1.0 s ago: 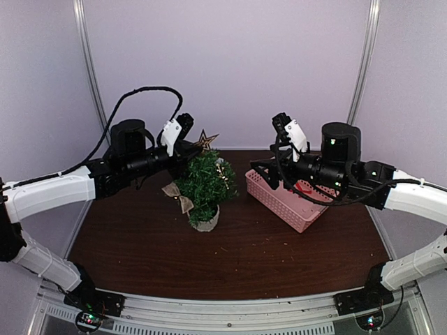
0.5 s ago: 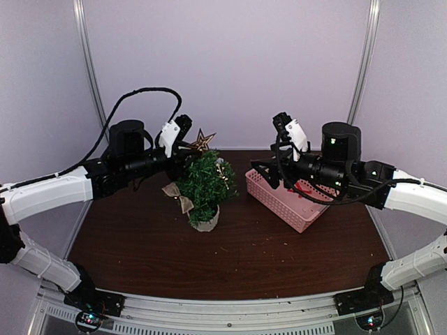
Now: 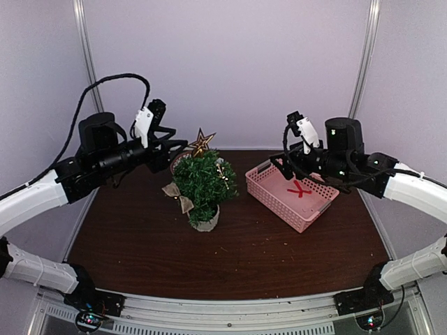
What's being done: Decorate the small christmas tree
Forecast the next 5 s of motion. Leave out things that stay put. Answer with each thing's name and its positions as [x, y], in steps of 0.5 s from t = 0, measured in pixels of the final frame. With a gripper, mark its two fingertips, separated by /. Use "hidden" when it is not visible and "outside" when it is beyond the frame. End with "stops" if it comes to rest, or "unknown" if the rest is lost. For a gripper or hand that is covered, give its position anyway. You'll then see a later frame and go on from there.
red ribbon bow: [299, 190] [299, 190] [299, 190] [298, 190] hidden hidden [257, 198] [240, 220] [230, 234] [224, 232] [219, 217]
robot's left gripper: [175, 132]/[186, 143] [152, 154]/[163, 160] [150, 157]/[162, 162] [150, 156]/[162, 162] [150, 157]/[162, 162] [154, 161]/[163, 170] [182, 203]/[184, 218] [208, 218]/[208, 235] [224, 224]/[222, 240] [223, 232]/[223, 232] [208, 196]/[208, 196]
robot's right gripper: [271, 159]/[290, 148] [300, 178]/[309, 176] [297, 193]/[305, 191] [298, 193]/[300, 193] [300, 182]/[300, 182] [287, 175]/[287, 175] [267, 202]/[267, 202] [248, 220]/[248, 220] [235, 237]/[236, 237] [232, 238]/[233, 236] [248, 185]/[251, 176]

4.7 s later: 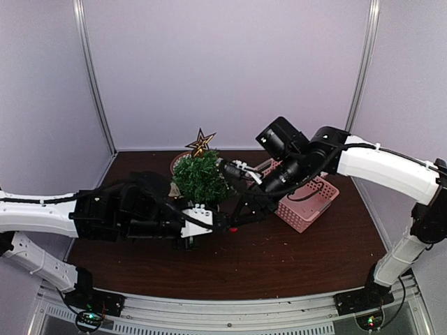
red ribbon bow: [222, 228] [217, 209] [212, 190] [208, 171] [217, 193] [218, 200] [208, 189] [206, 188] [203, 187] stops
robot's left gripper: [219, 224]/[219, 224] [210, 185]/[210, 185] [208, 170]/[208, 170] [208, 171]/[208, 171] [164, 154]/[178, 167] [159, 163]/[174, 174] [159, 164]/[174, 175] stops
robot's right gripper: [231, 224]/[236, 218] [243, 178]/[246, 167] [223, 176]/[226, 165] [217, 171]/[217, 171] [226, 182]/[226, 182] [228, 194]/[228, 194] [212, 187]/[212, 187] [206, 182]/[206, 182] [208, 179]/[208, 179] [205, 185]/[207, 181] [207, 185]/[211, 175]

